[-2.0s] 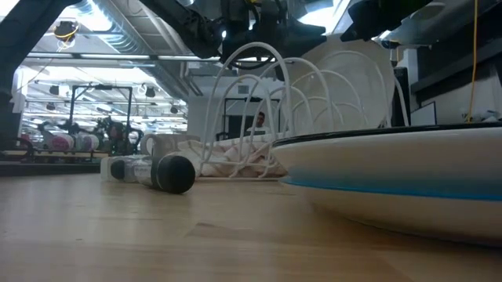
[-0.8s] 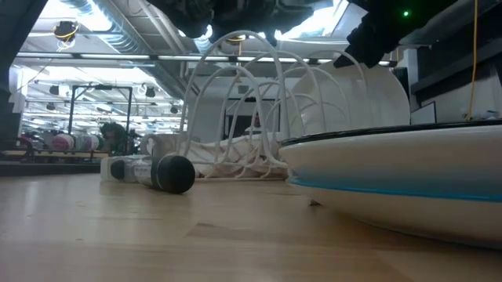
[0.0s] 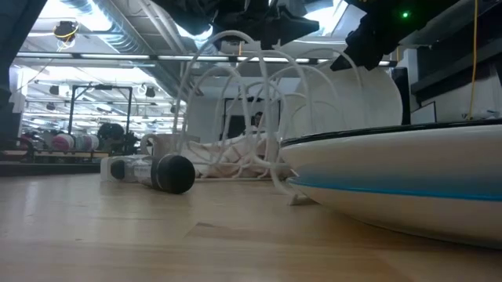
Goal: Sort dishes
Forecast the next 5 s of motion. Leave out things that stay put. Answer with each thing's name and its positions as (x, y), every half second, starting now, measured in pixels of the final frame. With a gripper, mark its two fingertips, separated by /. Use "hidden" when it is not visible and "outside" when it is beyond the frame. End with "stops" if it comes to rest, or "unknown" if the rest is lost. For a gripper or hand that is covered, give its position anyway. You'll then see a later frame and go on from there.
red floral plate: (424, 138) (424, 138) (424, 138) (424, 138) (424, 138) (424, 138) (424, 138) (429, 144) (430, 134) (431, 125) (432, 114)
deep white plate: (424, 158) (424, 158) (424, 158) (424, 158) (424, 158) (424, 158) (424, 158) (429, 161) (431, 158) (432, 155) (433, 153)
robot's left gripper: (318, 27)/(318, 30) (312, 8)/(312, 9) (297, 4)/(295, 2) outside outside (307, 38)/(291, 34) (301, 123)/(280, 130) (311, 164)/(290, 175) (312, 170)/(309, 171) (314, 155)/(313, 155) (341, 118)/(340, 118)
robot's right gripper: (332, 66)/(336, 62) (336, 52)/(342, 48) (340, 26)/(343, 28) outside outside/(367, 9) outside/(407, 17) outside/(427, 13) outside/(425, 13) outside/(424, 14) outside/(434, 12) outside/(454, 38)

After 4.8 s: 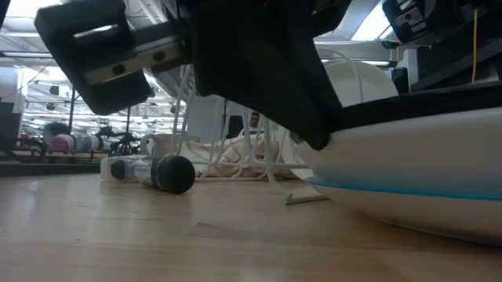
red floral plate: (431, 119) (434, 106) (435, 90) (434, 77) (435, 78) (435, 78) (429, 65) (419, 37) (369, 13) (301, 11) (275, 10)
deep white plate: (433, 154) (433, 153) (432, 148) (428, 142) (427, 142) (427, 142) (433, 152) (436, 156) stops
robot's left gripper: (329, 135)/(328, 135) (347, 107)/(347, 108) (352, 104)/(352, 104) (371, 86)/(369, 87) (368, 133)/(360, 141) (374, 118)/(373, 119) (410, 35)/(409, 35) outside outside outside outside
robot's right gripper: outside/(435, 13) outside/(475, 95) outside/(492, 165) outside/(486, 182) outside/(485, 181) outside/(466, 159) (479, 24)/(434, 45) outside outside outside outside

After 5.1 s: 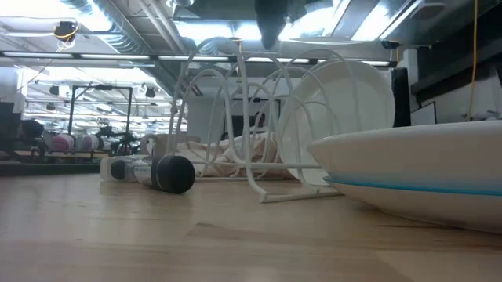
red floral plate: (271, 10) (285, 7) (264, 4) (270, 7) (299, 8) (320, 8) (324, 8) (325, 7) (326, 5) (322, 3) (323, 2)
robot's right gripper: outside (391, 21)/(376, 13) (392, 30)/(377, 21) (382, 12)/(369, 5) outside outside outside outside outside outside outside

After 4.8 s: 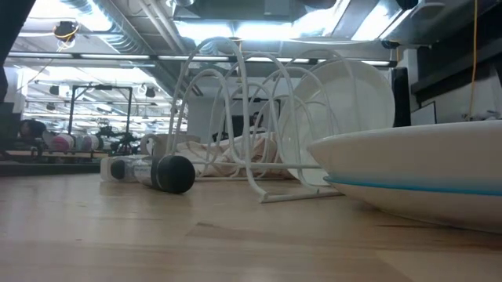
red floral plate: (319, 2) (328, 1) (328, 1) (326, 2) (317, 1) (306, 1) (295, 1) (305, 4) (314, 5) (294, 4) hidden
robot's left gripper: outside outside outside outside outside outside outside outside outside outside (179, 8)/(179, 8)

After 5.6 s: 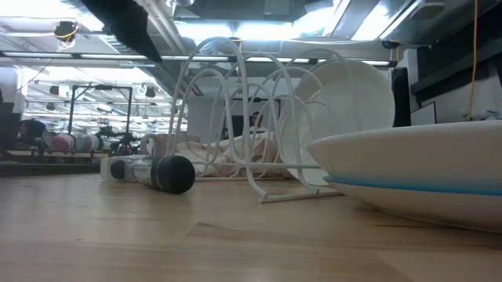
red floral plate: hidden (193, 3) (194, 4) (197, 7) (194, 14) (191, 21) stops
robot's left gripper: (161, 61)/(161, 61) (158, 61)/(158, 61) (157, 59)/(157, 59) (159, 64)/(159, 64) (159, 69)/(159, 69) (158, 69)/(158, 69) (168, 71)/(168, 71) (163, 63)/(163, 63) (140, 31)/(140, 31) (102, 31)/(86, 21) (140, 33)/(123, 25)
robot's right gripper: outside outside outside outside (244, 14)/(244, 14) (242, 26)/(242, 26) stops

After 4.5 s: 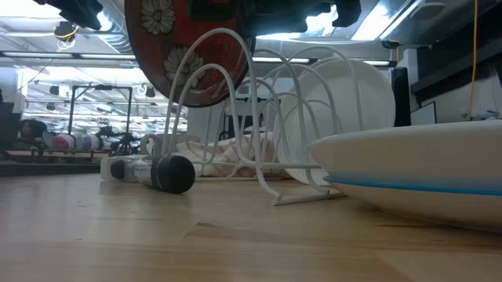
red floral plate: (190, 22) (189, 22) (188, 25) (188, 29) (190, 30) (195, 60) (203, 90) (212, 93) stops
white wire dish rack: (264, 118) (264, 118) (264, 118) (260, 117) (254, 116) (252, 115) stops
black-handled dish brush: (148, 172) (148, 172) (148, 172) (147, 172) (145, 172) (142, 172) (139, 172) (133, 172) stops
robot's left gripper: (102, 31)/(86, 21) (140, 33)/(123, 25) (163, 49)/(156, 47) (160, 54)/(159, 54) (164, 51)/(163, 51) (171, 68)/(170, 68) (179, 103)/(178, 104) (188, 105)/(180, 108) (169, 81)/(156, 82) (143, 28)/(133, 22) outside
robot's right gripper: (243, 24)/(243, 24) (243, 24)/(244, 24) (241, 24)/(242, 24) (235, 23)/(236, 23) (212, 16)/(235, 18) outside outside outside outside outside outside

